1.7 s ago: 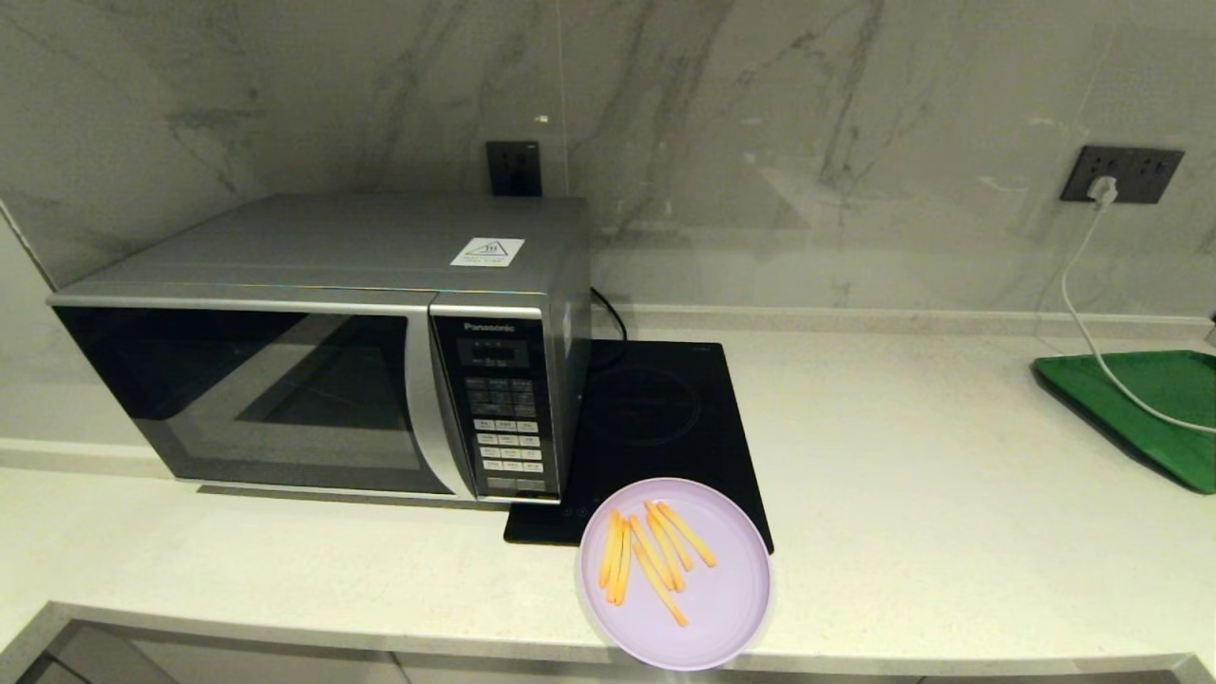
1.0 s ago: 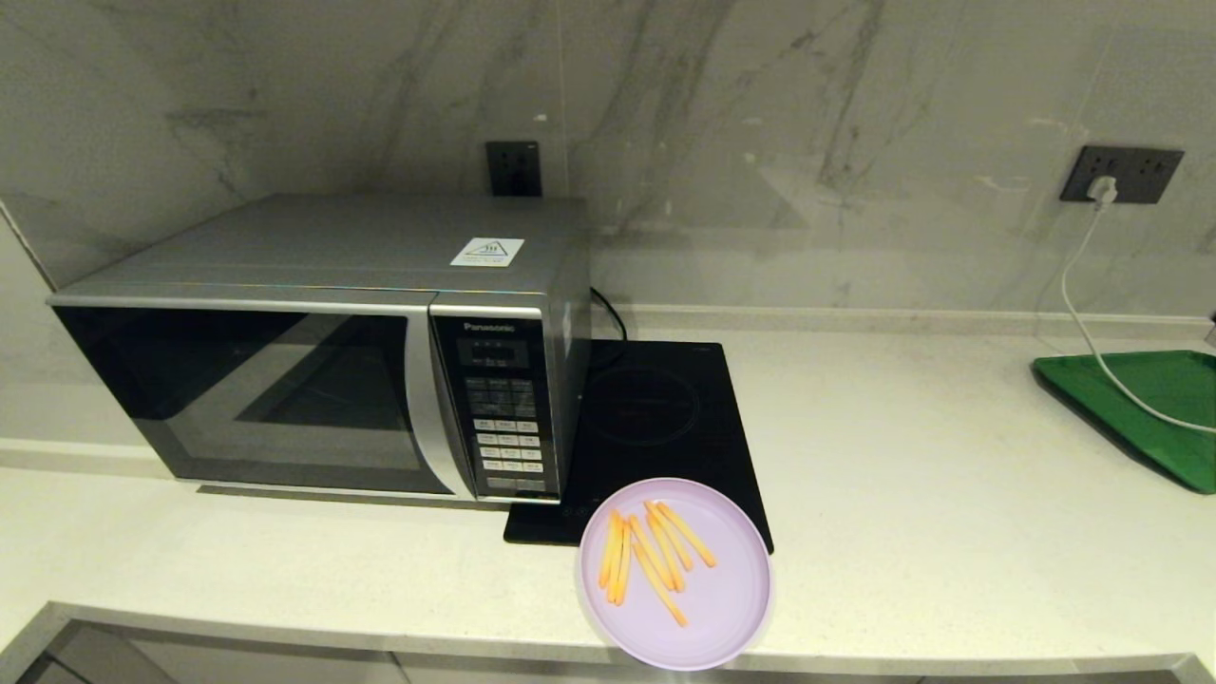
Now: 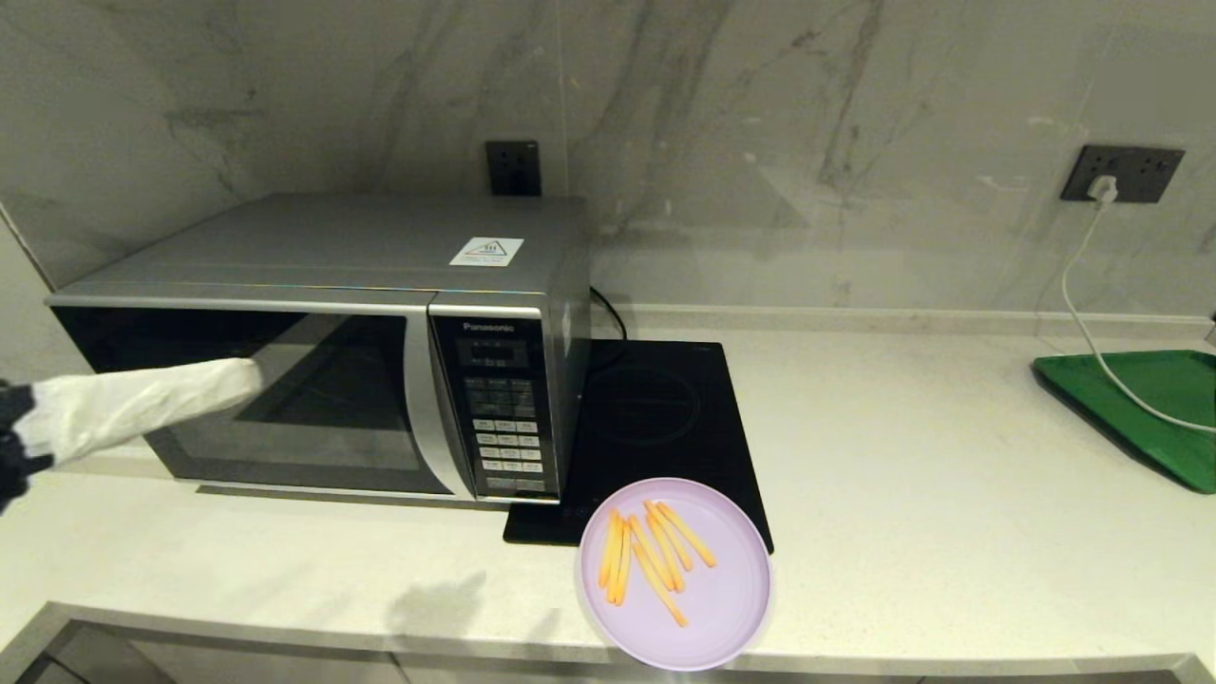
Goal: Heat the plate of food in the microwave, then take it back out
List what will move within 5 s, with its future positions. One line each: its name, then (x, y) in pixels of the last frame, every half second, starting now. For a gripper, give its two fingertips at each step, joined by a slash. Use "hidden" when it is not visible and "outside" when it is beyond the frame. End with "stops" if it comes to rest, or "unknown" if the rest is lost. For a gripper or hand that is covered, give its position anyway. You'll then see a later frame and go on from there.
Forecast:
robot's left gripper: (212, 369)/(256, 357) (296, 386)/(272, 388) (345, 407)/(340, 425) (386, 420)/(385, 445) (422, 434)/(421, 463) (438, 431)/(437, 470) (452, 441)/(450, 492) (444, 453)/(429, 492) (413, 457)/(400, 489) (327, 469)/(325, 512) (212, 365)/(251, 402)

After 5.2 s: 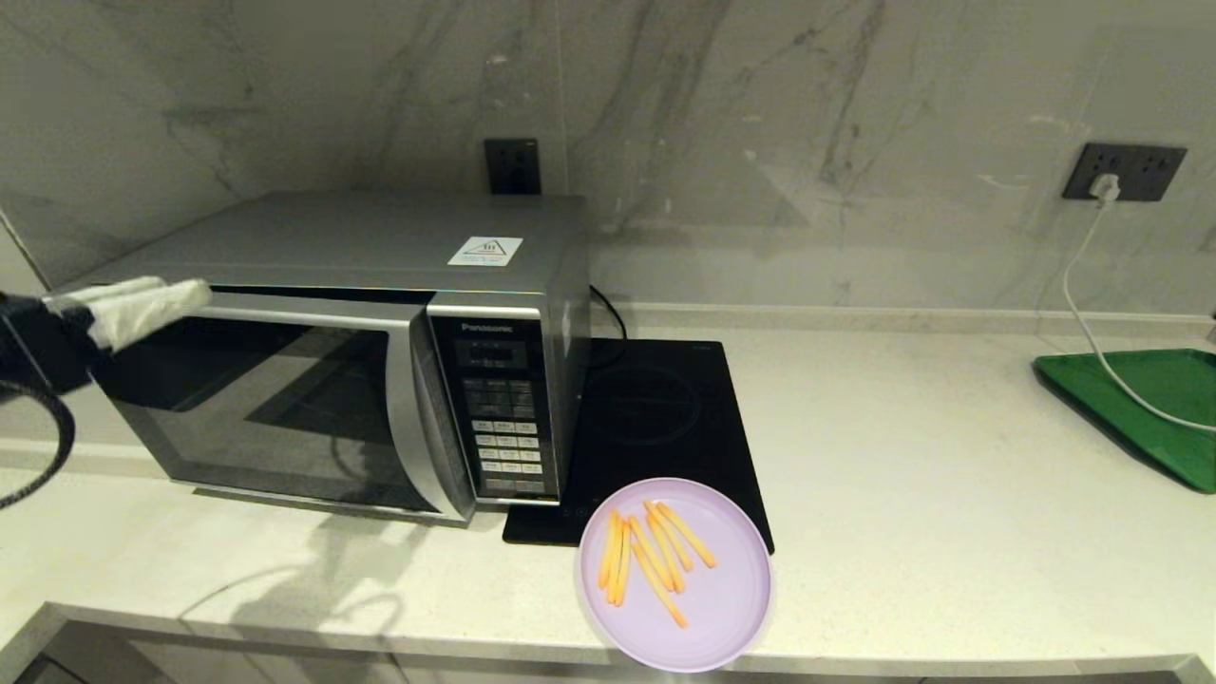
microwave door: (272, 401) (272, 401) (272, 402) (273, 404) (274, 407) (265, 425) (259, 434) (258, 435) (258, 435) (258, 435) (249, 448)
robot's left gripper: (170, 278)/(214, 281) (174, 126)/(176, 125) (317, 259)/(320, 259) (340, 285)/(343, 285) (339, 302)/(342, 302) (237, 296)/(240, 296) (144, 248)/(148, 248) (288, 262)/(291, 262) (328, 296)/(331, 296) (339, 315)/(342, 315) (291, 314)/(294, 314)

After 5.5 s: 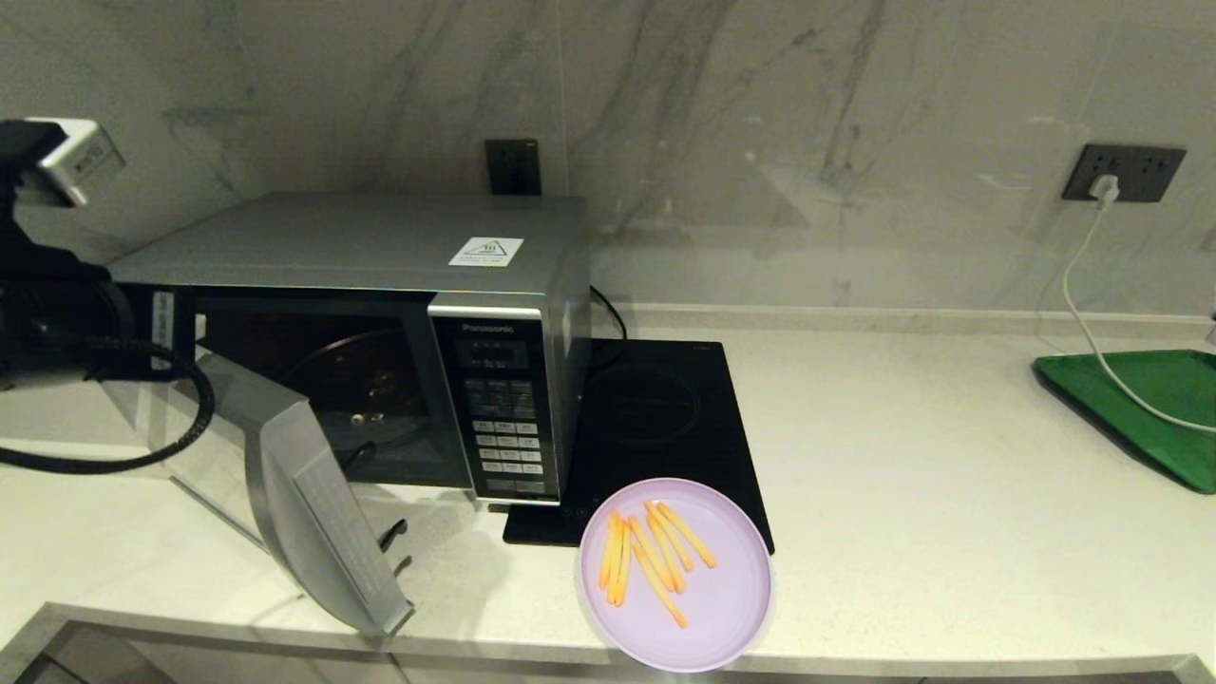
microwave door: (237, 462) (233, 466) (232, 467) (144, 509) (106, 508) (84, 494) (69, 490) stops
robot's left gripper: (198, 314)/(202, 315) (183, 243)/(187, 244) (251, 348)/(254, 348) (213, 377)/(217, 377) (24, 347)/(29, 347) outside outside outside outside stops

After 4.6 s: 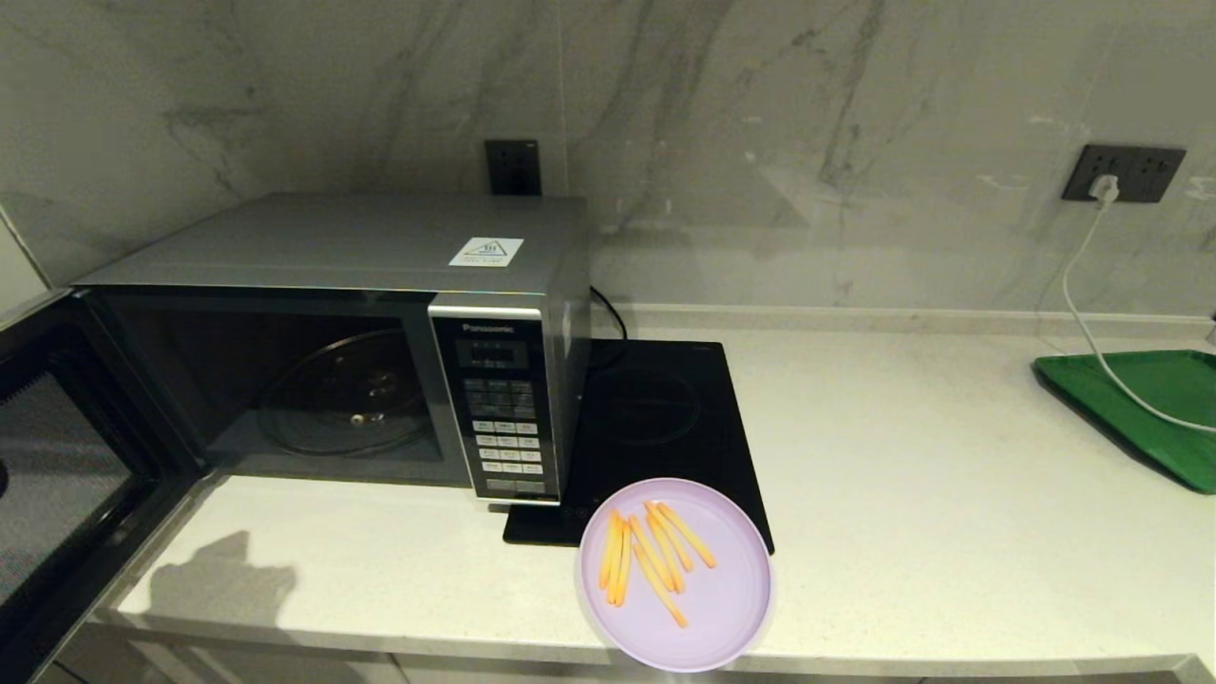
robot's left gripper: outside outside (37, 456)/(41, 455) (226, 615)/(229, 615) (418, 596)/(482, 595) (505, 579)/(595, 567) (517, 578)/(613, 570) (510, 567)/(605, 565) (509, 565)/(604, 564) (509, 562)/(604, 561) (524, 570)/(618, 568)

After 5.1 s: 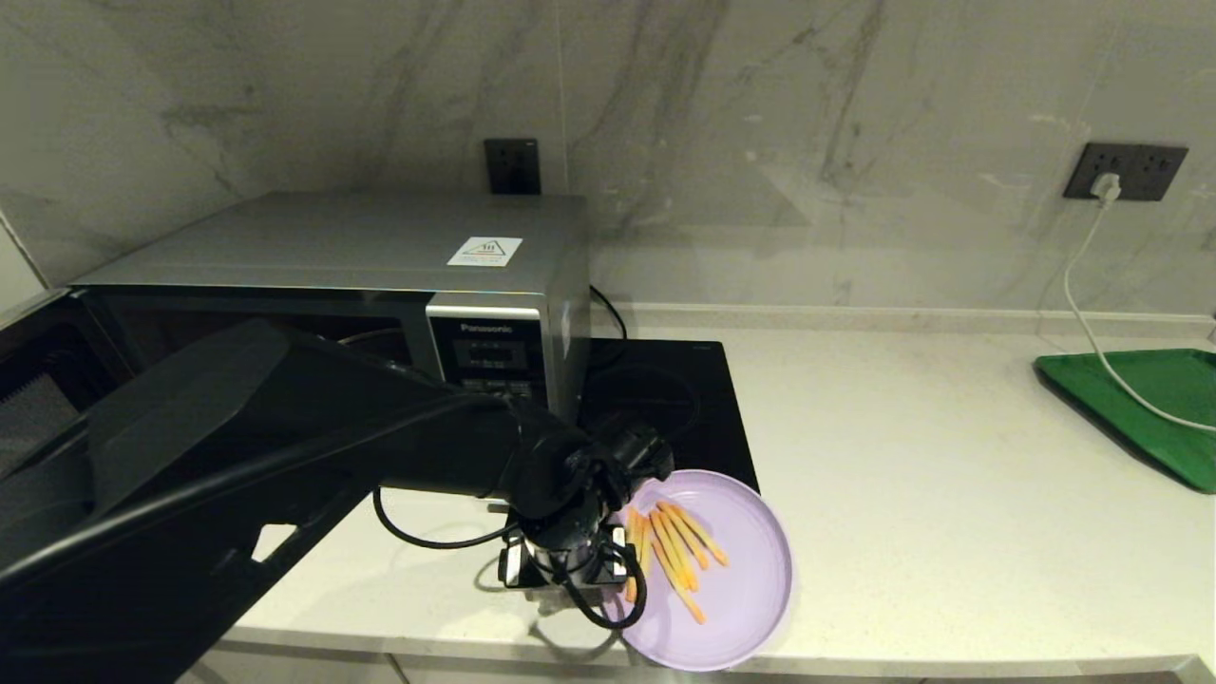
purple plate of fries: (695, 570) (687, 581) (679, 592) (674, 599) (681, 590) (664, 592) (631, 600) (598, 607) (511, 594) (383, 586) (291, 575)
robot's left gripper: (526, 570)/(620, 567) (541, 565)/(635, 558) (551, 570)/(613, 566) (580, 576)/(597, 574) (587, 568)/(594, 567) (581, 559)/(585, 558) (552, 565)/(556, 563) (498, 609)/(502, 607) (406, 609)/(410, 607) (243, 640)/(247, 636) (155, 645)/(159, 640)

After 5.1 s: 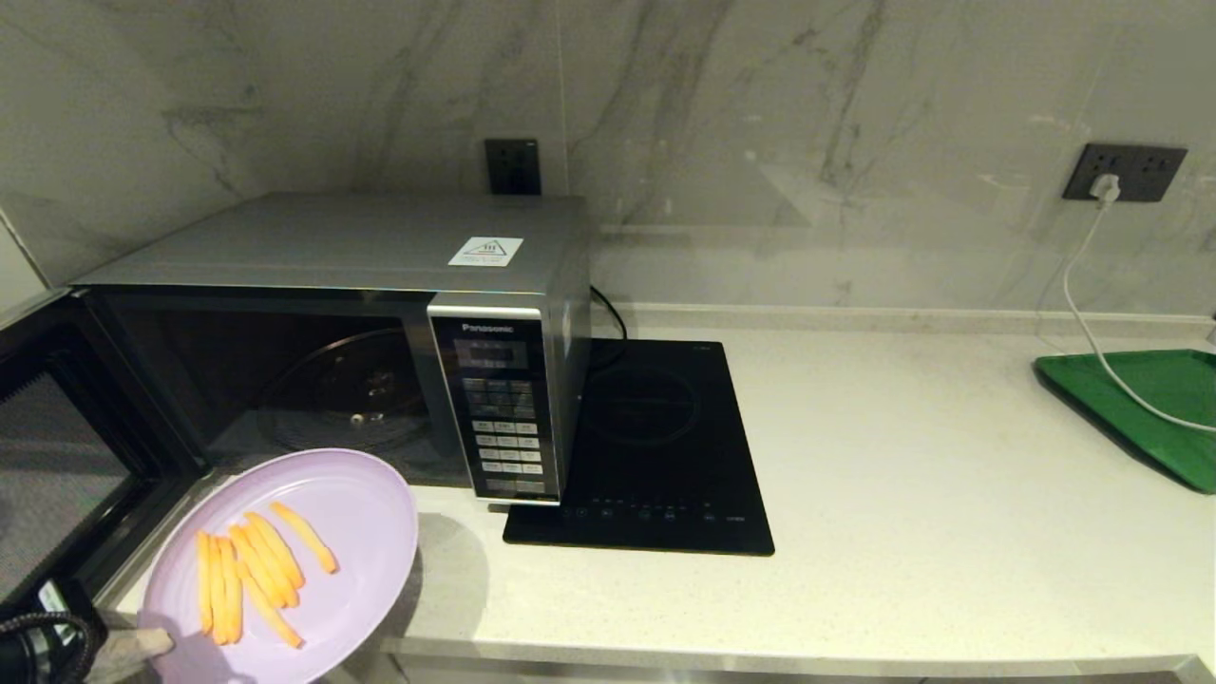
purple plate of fries: (279, 574) (261, 513) (271, 462) (288, 437) (317, 411) (332, 403) (346, 395) stops
robot's left gripper: (155, 638)/(159, 633) (167, 585)/(170, 580) (196, 527)/(198, 522) (223, 488)/(225, 484) (263, 461)/(264, 457) (303, 458)/(305, 455) (312, 443)/(314, 440) (315, 432)/(317, 429) (308, 430)/(311, 423) (294, 427)/(313, 373) (254, 470)/(287, 404)

